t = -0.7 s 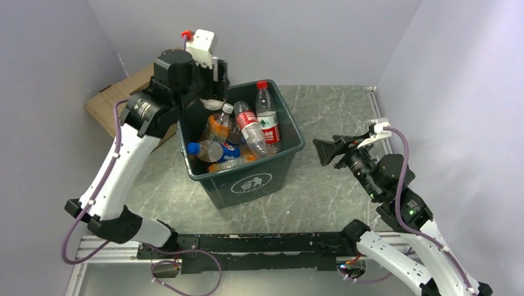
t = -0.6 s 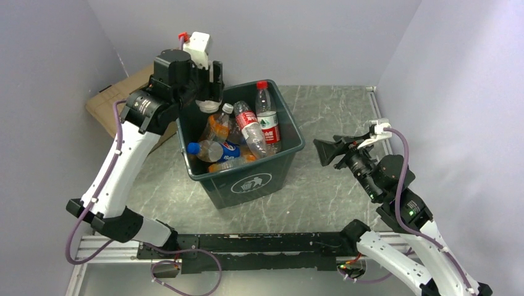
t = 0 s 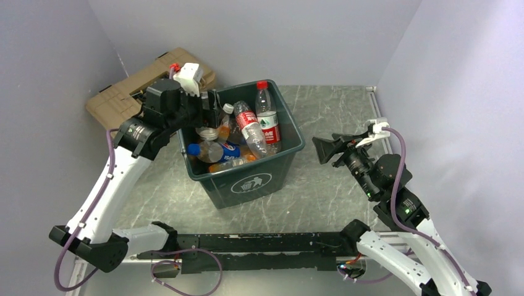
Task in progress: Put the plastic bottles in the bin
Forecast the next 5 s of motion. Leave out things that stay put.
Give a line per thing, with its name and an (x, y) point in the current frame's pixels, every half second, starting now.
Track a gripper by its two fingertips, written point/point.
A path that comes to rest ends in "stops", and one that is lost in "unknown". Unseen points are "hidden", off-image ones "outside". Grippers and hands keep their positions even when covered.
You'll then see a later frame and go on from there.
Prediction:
clear wide plastic bottle: (208, 116) (204, 125) (201, 131) (201, 130) (202, 129) (205, 129) (208, 127) (213, 121) (216, 117) stops
dark green bin: (242, 143) (242, 143) (242, 143) (242, 143) (242, 143) (244, 143) (247, 141) (250, 137) (253, 134) stops
red-capped water bottle: (268, 117) (268, 117) (268, 117) (268, 117) (269, 117) (271, 117) (275, 116) (279, 113) (282, 111) stops
clear bottle with red label: (251, 129) (251, 129) (251, 129) (251, 129) (252, 129) (254, 129) (258, 127) (262, 124) (265, 121) stops
orange bottle with white cap: (221, 125) (221, 125) (221, 124) (221, 124) (222, 124) (226, 123) (230, 122) (234, 117) (237, 114) stops
blue-capped Pepsi bottle: (216, 151) (216, 151) (217, 151) (218, 151) (220, 151) (222, 150) (225, 148) (229, 143) (231, 139) stops
slim orange drink bottle: (232, 164) (232, 164) (232, 164) (232, 164) (233, 164) (235, 163) (238, 161) (241, 156) (243, 152) stops
robot's left gripper: (200, 109)/(224, 113) (193, 92)/(218, 98) (211, 111)/(214, 112) (185, 90)/(210, 99) (175, 130)/(196, 130) (207, 121)/(212, 122) (216, 102)/(233, 105) (182, 105)/(206, 108) (192, 120)/(215, 123) (174, 119)/(201, 121) (156, 114)/(185, 107)
robot's right gripper: (314, 136)/(332, 133) (314, 136)/(333, 133) (313, 137)/(332, 134) (311, 129)/(330, 125) (291, 121)/(309, 121) (290, 124)/(298, 125) (300, 124)/(301, 124) (313, 125)/(315, 126) (304, 119)/(307, 119) (308, 108)/(334, 114) (363, 124)/(389, 133)

